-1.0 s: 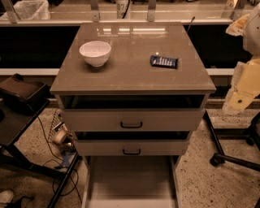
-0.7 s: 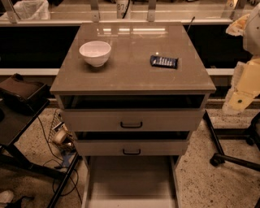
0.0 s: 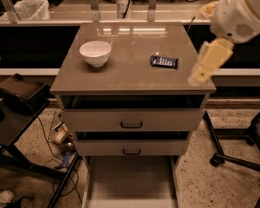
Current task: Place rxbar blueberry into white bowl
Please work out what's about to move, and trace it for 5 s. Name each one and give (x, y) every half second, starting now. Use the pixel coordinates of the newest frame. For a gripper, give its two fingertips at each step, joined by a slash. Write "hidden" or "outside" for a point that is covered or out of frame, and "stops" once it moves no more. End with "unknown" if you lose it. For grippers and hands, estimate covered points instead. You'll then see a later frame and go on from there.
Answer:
blue rxbar blueberry bar: (164, 62) (164, 62) (164, 62) (164, 62) (164, 62) (164, 62) (164, 62) (164, 63) (162, 64) (162, 65) (150, 51)
robot gripper: (193, 82)/(199, 14) (172, 66)/(178, 9) (167, 60)/(174, 10) (167, 66)/(178, 23) (167, 72)/(180, 39) (163, 76)/(173, 49) (161, 76)/(169, 53) (161, 73)/(166, 54) (161, 69)/(163, 57) (161, 69)/(162, 60) (150, 54)/(151, 46)

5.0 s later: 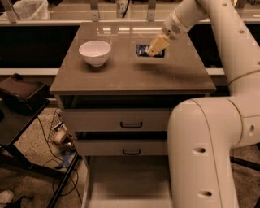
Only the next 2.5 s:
blue rxbar blueberry bar: (150, 51) (139, 38) (126, 38) (110, 38) (103, 40) (96, 41)
robot gripper: (150, 54)/(151, 46) (138, 41)/(139, 33) (125, 41)/(126, 33) (109, 41)/(111, 33) (101, 43)/(103, 35) (94, 45)/(95, 37)

